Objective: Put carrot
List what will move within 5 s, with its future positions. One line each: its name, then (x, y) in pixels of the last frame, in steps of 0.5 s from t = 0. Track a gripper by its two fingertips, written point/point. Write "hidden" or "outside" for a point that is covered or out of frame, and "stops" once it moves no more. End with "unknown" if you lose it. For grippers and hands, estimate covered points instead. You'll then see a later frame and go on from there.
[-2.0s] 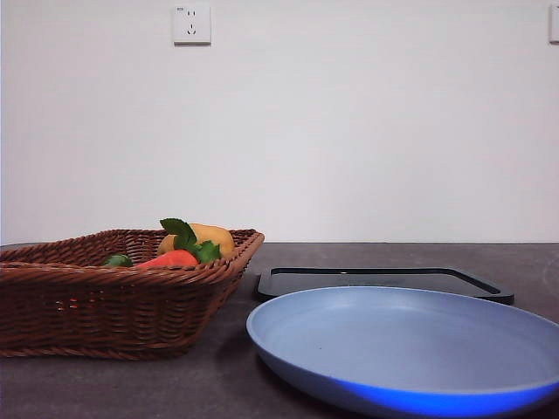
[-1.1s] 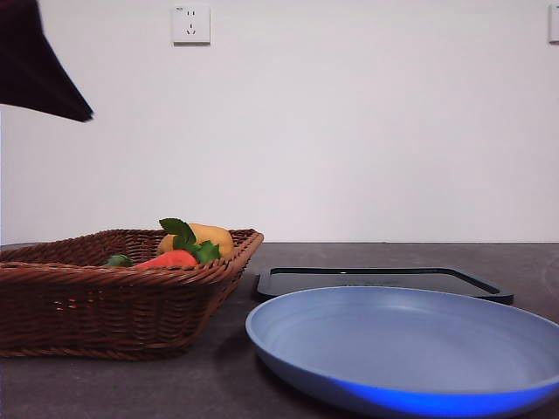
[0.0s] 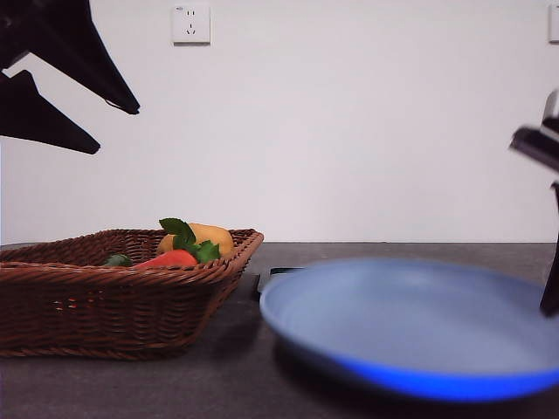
toy carrot with green leaves: (168, 261) (168, 261) (168, 261) (172, 265) (192, 124) (352, 151) (407, 248) (428, 220) (376, 250) (374, 259) (374, 261)
blue plate: (427, 328) (428, 274) (428, 276) (428, 276) (428, 275) (427, 273) (428, 281) (425, 237) (376, 260) (374, 270) (374, 272)
left gripper: (97, 149)/(136, 110) (128, 188)/(171, 175) (143, 270)/(183, 272) (161, 279)/(178, 275) (192, 113)/(224, 105) (354, 138)/(392, 122) (381, 217)/(432, 202) (263, 9)/(295, 4) outside outside outside
right gripper: (545, 314)/(555, 324) (557, 259)/(557, 269) (557, 259)/(557, 269) (557, 259)/(557, 269) (557, 258)/(557, 268) (557, 258)/(557, 267) (557, 261)/(557, 270) (531, 219)/(540, 230) (456, 245)/(464, 251) (453, 222)/(474, 232) (455, 90)/(471, 97)

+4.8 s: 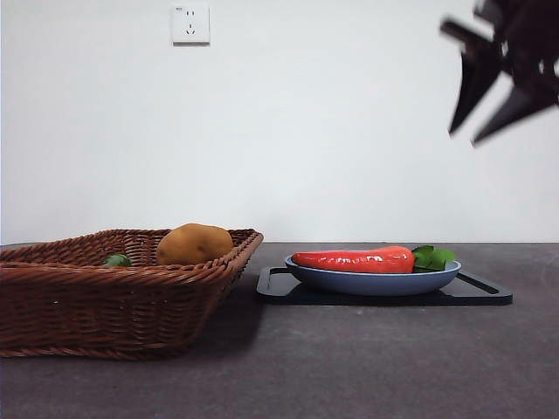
left gripper: outside (122, 30)/(127, 28) (8, 69)/(12, 65) outside outside outside outside outside outside outside outside
right gripper: (451, 134)/(473, 144) (464, 17)/(468, 22) (535, 97)/(539, 105) (535, 100)/(539, 108) (535, 102)/(540, 110) (535, 102)/(540, 110) (535, 102)/(540, 110) outside outside outside outside

